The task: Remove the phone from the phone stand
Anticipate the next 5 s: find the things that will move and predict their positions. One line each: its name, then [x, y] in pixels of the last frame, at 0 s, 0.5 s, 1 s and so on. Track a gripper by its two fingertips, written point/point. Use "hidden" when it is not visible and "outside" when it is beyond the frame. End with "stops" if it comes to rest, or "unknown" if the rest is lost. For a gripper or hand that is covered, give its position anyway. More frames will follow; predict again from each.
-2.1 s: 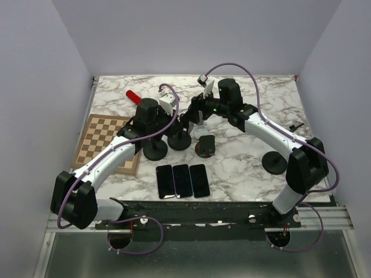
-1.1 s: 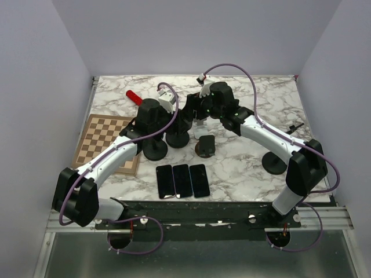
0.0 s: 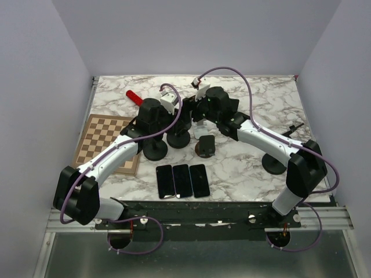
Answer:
black phone: [184, 118] [187, 118] [188, 118] [189, 120] [188, 130] [204, 134] [217, 152] [225, 179] [223, 180] [220, 180] [218, 181]
robot's left gripper: [182, 123]/[186, 125] [182, 124]/[186, 126] [183, 125]/[187, 127] [183, 126]/[186, 128] [183, 128]/[183, 128] [182, 125]/[182, 125] [176, 117]/[184, 122] [158, 111]/[173, 119] [151, 109]/[167, 116] stops
robot's right gripper: [179, 113]/[191, 106] [177, 117]/[186, 107] [179, 119]/[187, 109] [179, 120]/[185, 109] [180, 127]/[184, 116] [190, 118]/[201, 112] [214, 153]/[229, 152] [217, 170]/[232, 170] [214, 172]/[228, 173] [211, 170]/[224, 171] [208, 170]/[224, 171]

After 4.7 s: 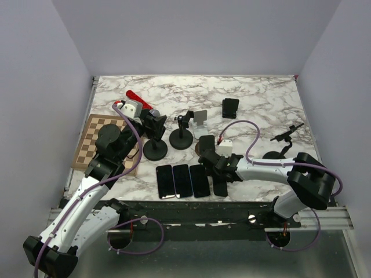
robot's left gripper: [150, 109]/[166, 115] [150, 109]/[166, 115] [148, 108]/[164, 115] [141, 113]/[159, 119] [117, 134]/[138, 137] [121, 149]/[140, 149] [123, 150]/[141, 150] [133, 147]/[147, 148] [138, 136]/[151, 135] [146, 131]/[155, 131] [147, 129]/[154, 129]
robot's right gripper: [210, 170]/[224, 171] [207, 171]/[224, 171] [204, 172]/[222, 173] [197, 161]/[215, 158] [164, 137]/[180, 128] [138, 128]/[151, 112] [140, 129]/[151, 115] [139, 128]/[151, 116] [142, 123]/[155, 114] stops

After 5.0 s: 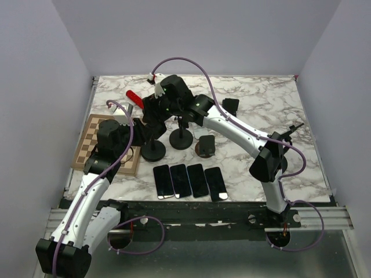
black phone: [154, 123] [154, 124] [154, 124] [154, 124] [157, 122] [157, 119] [156, 119] [155, 118] [152, 120] [160, 128] [190, 138]
black round-base phone stand: [153, 141] [153, 141] [152, 142] [153, 142] [156, 140] [156, 139] [156, 138] [154, 138] [154, 134] stops
robot's right gripper: [143, 121]/[156, 113] [142, 121]/[155, 113] [142, 121]/[155, 113] [142, 120]/[156, 112] [149, 120]/[161, 110] [146, 118]/[153, 108] [148, 120]/[153, 109] [146, 118]/[151, 108] [146, 121]/[148, 111] [148, 129]/[151, 122] [178, 126]/[189, 118]

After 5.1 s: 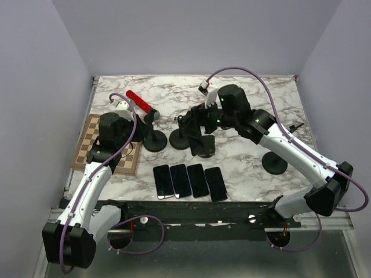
black phone: [195, 140] [222, 161] [232, 174] [234, 178] stops
robot's left gripper: [147, 127]/[151, 127] [142, 132]/[154, 132] [138, 129]/[152, 130] [144, 106]/[159, 108] [157, 106]/[172, 112] [160, 107]/[175, 116] stops
robot's right gripper: [183, 132]/[195, 125] [210, 154]/[224, 149] [224, 169]/[241, 168] [227, 172]/[244, 172] [227, 174]/[243, 174] [226, 174]/[242, 174] [226, 174]/[242, 174] [225, 173]/[243, 173] [223, 145]/[242, 148] [262, 115]/[281, 126] [295, 112]/[311, 125]

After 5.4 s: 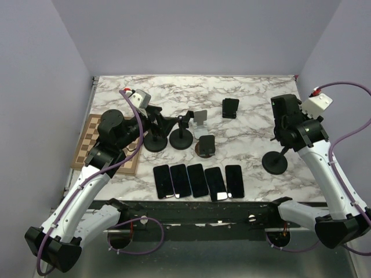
black phone: [288, 132] [286, 132] [279, 130] [250, 125] [236, 127] [231, 128] [233, 129] [234, 127] [233, 125] [229, 124] [229, 123]
black round-base phone stand: [278, 153] [278, 153] [277, 150] [259, 141] [244, 140] [235, 141] [235, 142] [235, 142] [235, 139] [232, 137] [231, 136]
robot's left gripper: [163, 108]/[178, 118] [163, 108]/[178, 118] [163, 109]/[178, 119] [163, 109]/[178, 119] [163, 109]/[178, 119] [164, 109]/[179, 119] [172, 114]/[185, 124] [181, 119]/[192, 131] [185, 121]/[195, 134] [185, 122]/[196, 134] [191, 125]/[202, 137]
robot's right gripper: [292, 118]/[305, 128] [288, 125]/[294, 130] [286, 123]/[287, 124] [256, 117]/[258, 117] [235, 118]/[236, 118] [235, 117]/[240, 116] [236, 120]/[252, 120] [237, 129]/[247, 130] [238, 124]/[239, 125] [231, 122]/[232, 122] [232, 126]/[248, 126]

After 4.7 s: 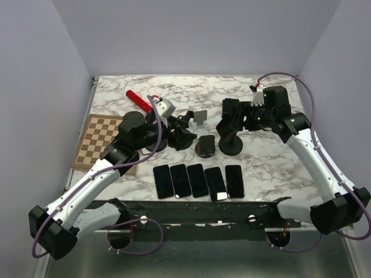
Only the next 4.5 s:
black phone: [228, 123] [230, 123] [231, 123] [232, 123] [235, 126] [236, 129] stops
robot's left gripper: [187, 123]/[197, 135] [201, 125]/[212, 136] [217, 116]/[226, 126] [220, 120]/[229, 130] [225, 132]/[229, 137] [228, 137]/[231, 140] [222, 134]/[231, 142] [213, 136]/[223, 145] [210, 141]/[220, 149] [211, 141]/[220, 149]
robot's right gripper: [230, 125]/[243, 124] [236, 124]/[252, 125] [241, 126]/[256, 127] [242, 129]/[257, 129] [241, 129]/[256, 130] [246, 127]/[264, 134] [247, 118]/[266, 126] [234, 122]/[255, 127] [233, 119]/[255, 126] [230, 120]/[251, 126]

